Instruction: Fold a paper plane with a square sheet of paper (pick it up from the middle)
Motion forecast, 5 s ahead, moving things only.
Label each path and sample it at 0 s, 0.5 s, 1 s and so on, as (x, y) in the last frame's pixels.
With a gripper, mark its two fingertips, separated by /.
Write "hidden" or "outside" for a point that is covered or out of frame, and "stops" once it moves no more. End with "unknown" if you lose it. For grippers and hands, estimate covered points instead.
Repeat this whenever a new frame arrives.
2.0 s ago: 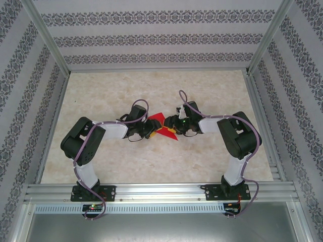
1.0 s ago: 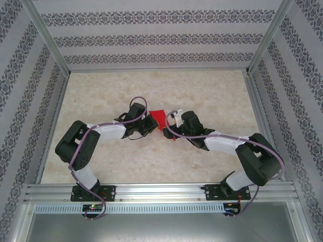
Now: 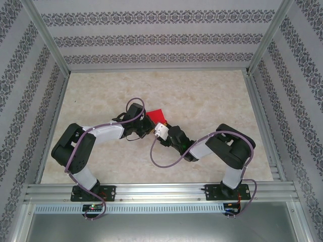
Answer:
robot's left gripper: (155, 128)/(155, 128) (150, 127)/(153, 123) (139, 121)/(144, 115) (138, 126)/(144, 121) (143, 127)/(147, 124) (148, 129)/(150, 127) (150, 129)/(152, 127) (151, 126)/(153, 124) (153, 126)/(155, 125) stops
robot's right gripper: (158, 133)/(162, 127) (158, 130)/(160, 127) (161, 126)/(162, 125) (163, 128)/(164, 127) (162, 130)/(163, 129) (159, 130)/(160, 130) (160, 129)/(161, 129) (159, 128)/(160, 128) stops

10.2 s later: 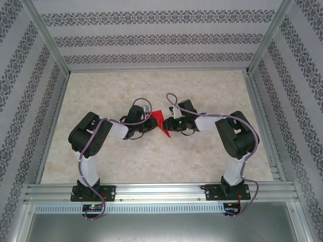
red folded paper: (159, 120) (159, 120) (159, 120) (159, 120) (158, 120) (158, 119) (157, 121) (155, 124) stops
robot's left gripper: (158, 124)/(158, 124) (158, 124)/(158, 124) (158, 124)/(158, 124) (157, 122)/(157, 122) (158, 121)/(158, 120) (157, 121)/(158, 121) (151, 122)/(152, 122) (151, 126)/(151, 125) (151, 125)/(152, 125) (151, 126)/(151, 126) (151, 127)/(151, 127)
robot's right gripper: (162, 127)/(165, 128) (160, 130)/(163, 130) (160, 130)/(165, 129) (160, 129)/(166, 126) (157, 126)/(162, 121) (161, 124)/(162, 124) (162, 125)/(162, 125) (157, 129)/(157, 129) (155, 132)/(155, 132) stops

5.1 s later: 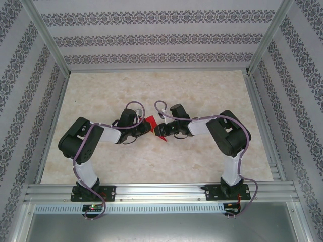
robot's right gripper: (153, 133)/(155, 132) (155, 134)/(155, 133) (155, 133)/(157, 133) (156, 135)/(158, 135) (157, 137)/(158, 137) (157, 137)/(158, 138) (157, 138)/(158, 138) (156, 137)/(158, 137) (160, 141)/(161, 141) (160, 141)/(162, 142) (162, 142)/(164, 143)

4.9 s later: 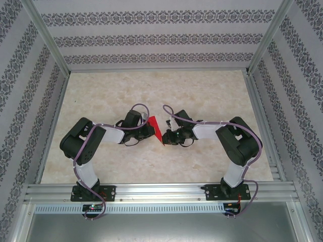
robot's left gripper: (154, 133)/(155, 133) (154, 133)/(155, 133) (154, 133)/(155, 133) (155, 133)/(155, 133) (155, 133)/(155, 132) (155, 132)/(155, 132) (155, 130)/(155, 129) (153, 127)/(153, 126) (151, 127)/(152, 127) (147, 124)/(148, 123) (140, 118)/(141, 118)
robot's right gripper: (162, 143)/(163, 143) (158, 138)/(159, 138) (158, 142)/(159, 142) (162, 145)/(163, 145) (160, 138)/(161, 138) stops

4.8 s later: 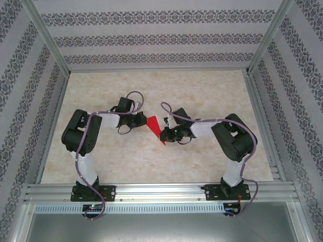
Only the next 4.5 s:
robot's left gripper: (146, 122)/(146, 122) (136, 116)/(136, 116) (155, 128)/(155, 128) (156, 130)/(156, 130) (145, 119)/(146, 119) (142, 114)/(142, 114) (154, 126)/(154, 125) stops
robot's right gripper: (160, 140)/(161, 140) (160, 140)/(161, 140) (160, 140)/(160, 140) (161, 140)/(161, 140) (161, 140)/(161, 140) (161, 140)/(161, 140) (162, 140)/(162, 140) (159, 135)/(160, 135) (159, 136)/(159, 136) (167, 146)/(167, 147)

